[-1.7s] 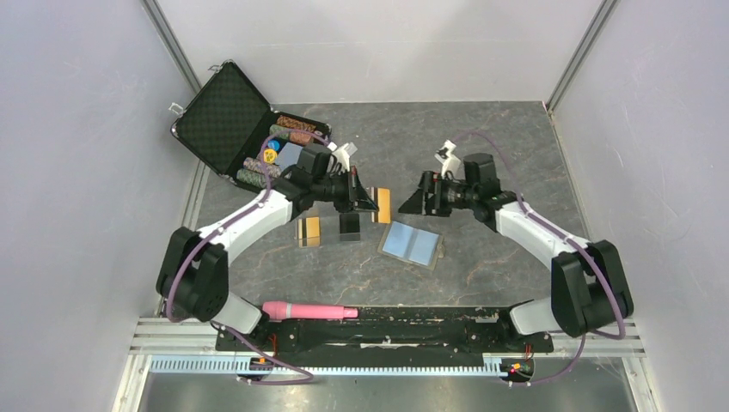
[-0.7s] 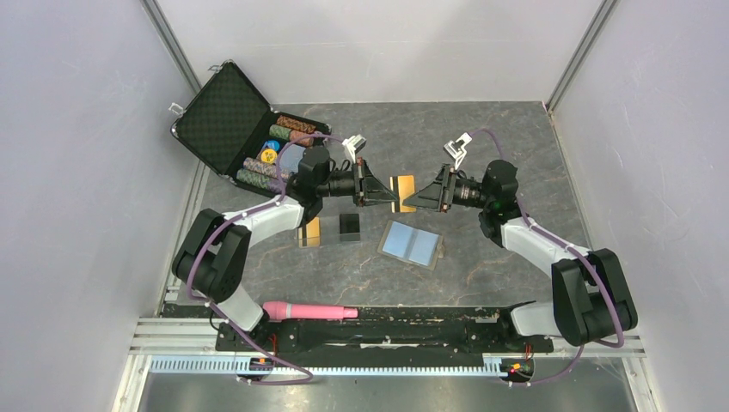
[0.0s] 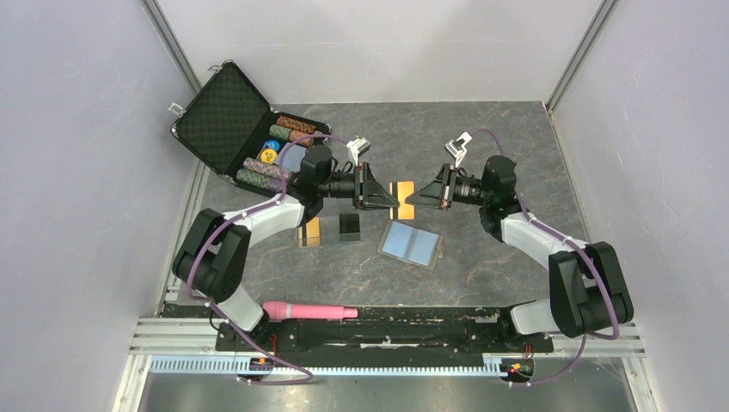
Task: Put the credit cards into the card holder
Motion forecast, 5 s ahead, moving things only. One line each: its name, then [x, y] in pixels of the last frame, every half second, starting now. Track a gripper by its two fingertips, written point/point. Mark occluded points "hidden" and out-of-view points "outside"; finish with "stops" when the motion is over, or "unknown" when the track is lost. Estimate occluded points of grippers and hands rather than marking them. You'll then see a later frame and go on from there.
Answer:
orange credit card with black stripe: [402, 200] [417, 214] [427, 224] [430, 230] [430, 241] [428, 247] [425, 240] [423, 240] stops
robot's left gripper: [398, 205]/[399, 204] [388, 212]/[394, 209] [382, 243]/[394, 243] [393, 248]/[405, 247] [392, 247]/[402, 247] [385, 249]/[388, 249] [386, 250]/[386, 250] stops
robot's right gripper: [406, 200]/[406, 200] [417, 213]/[417, 213] [432, 225]/[432, 225] [433, 229]/[433, 229] [433, 243]/[433, 243] [431, 246]/[431, 246] [427, 239]/[427, 239] [426, 240]/[426, 240] stops

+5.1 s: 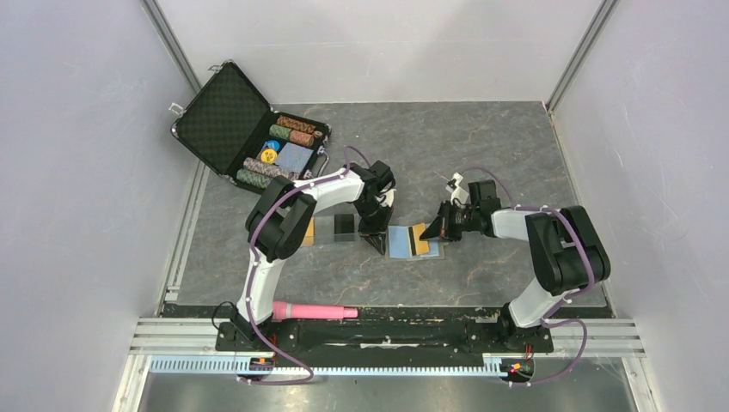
orange credit card with black stripe: [418, 240] [408, 242] [402, 242] [403, 242] [400, 244] [407, 243] [405, 244] stops
robot's left gripper: [384, 253]/[384, 253] [384, 253]/[384, 253] [382, 255]/[382, 255] [382, 255]/[382, 255] [383, 255]/[383, 255] [373, 228]/[385, 230] [362, 203]/[374, 202] [329, 204]/[341, 200] [324, 226]/[335, 223] [330, 231]/[336, 230] [342, 231]/[342, 231]
robot's right gripper: [421, 237]/[421, 237] [410, 241]/[410, 241] [402, 242]/[404, 243] [398, 240]/[409, 244] [400, 244]/[404, 245] [397, 242]/[413, 245] [405, 247]/[411, 247] [404, 243]/[410, 243] [390, 225]/[397, 225] [358, 228]/[365, 228] [355, 232]/[359, 233]

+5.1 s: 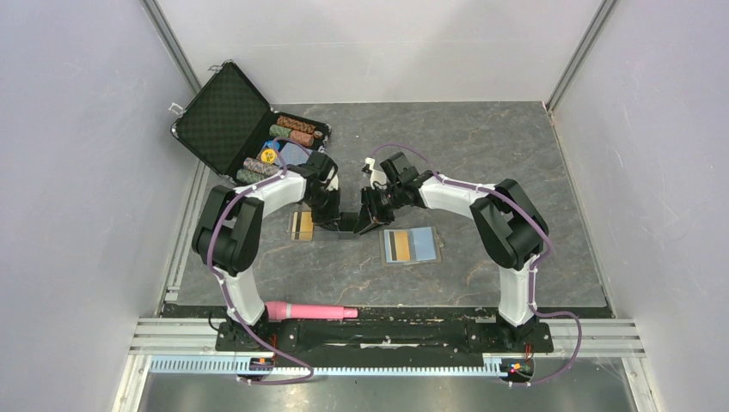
black credit card: [349, 222] [349, 222] [349, 222] [349, 222] [346, 222] [346, 220] [359, 202] [383, 202] [397, 215] [393, 228] [393, 238]
robot's left gripper: [342, 231]/[342, 231] [341, 230]/[344, 230] [341, 232]/[347, 233] [341, 231]/[341, 231] [354, 225]/[356, 225] [354, 227]/[354, 227] [351, 201]/[351, 201] [388, 206]/[388, 206] [400, 222]/[400, 222] [394, 235]/[394, 235] [393, 246]/[393, 246]
robot's right gripper: [355, 232]/[358, 233] [356, 232]/[358, 233] [357, 233]/[358, 233] [357, 233]/[358, 233] [356, 232]/[358, 233] [355, 232]/[359, 232] [376, 212]/[391, 212] [428, 224]/[445, 229] [432, 248]/[440, 250] [421, 262]/[426, 264] [421, 262]/[425, 264]

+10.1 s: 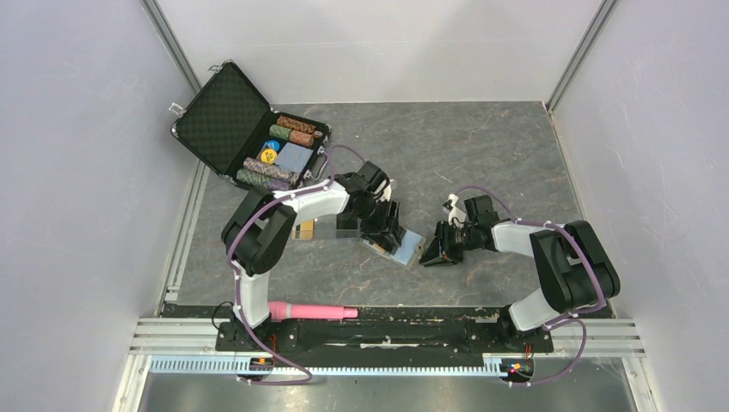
black credit card: [392, 239] [391, 239] [396, 242] [406, 246] [408, 245] [410, 240] [411, 236] [410, 236] [414, 236] stops
robot's left gripper: [385, 244]/[400, 244] [378, 243]/[395, 245] [383, 242]/[398, 244] [397, 248]/[411, 251] [400, 244]/[415, 247] [377, 217]/[392, 216] [377, 223]/[391, 223] [371, 229]/[385, 231] [374, 233]/[387, 235] stops
robot's right gripper: [420, 262]/[424, 263] [420, 262]/[424, 263] [419, 261]/[423, 263] [418, 261]/[422, 262] [419, 257]/[423, 258] [424, 245]/[428, 246] [425, 245]/[429, 246] [424, 239]/[428, 240] [420, 241]/[424, 242] [410, 244]/[414, 245] [405, 241]/[408, 242]

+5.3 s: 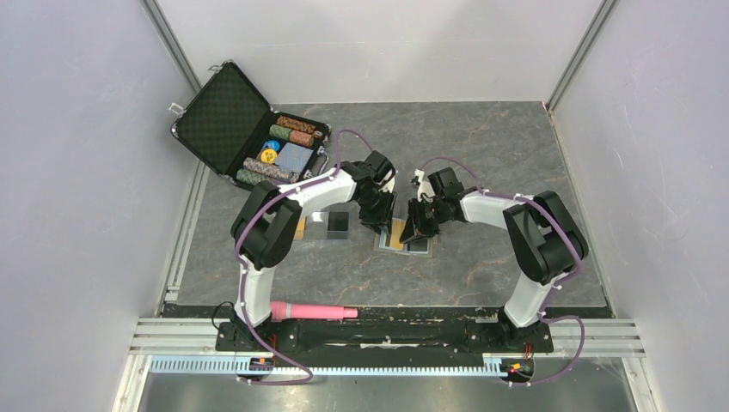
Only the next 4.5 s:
robot's left gripper: [383, 233]/[390, 234] [388, 232]/[393, 233] [393, 230]/[394, 230] [382, 227]/[394, 229] [382, 231]/[393, 234] [393, 231]/[393, 231] [385, 229]/[395, 231] [387, 232]/[391, 233] [391, 230]/[392, 230] [403, 228]/[403, 228]

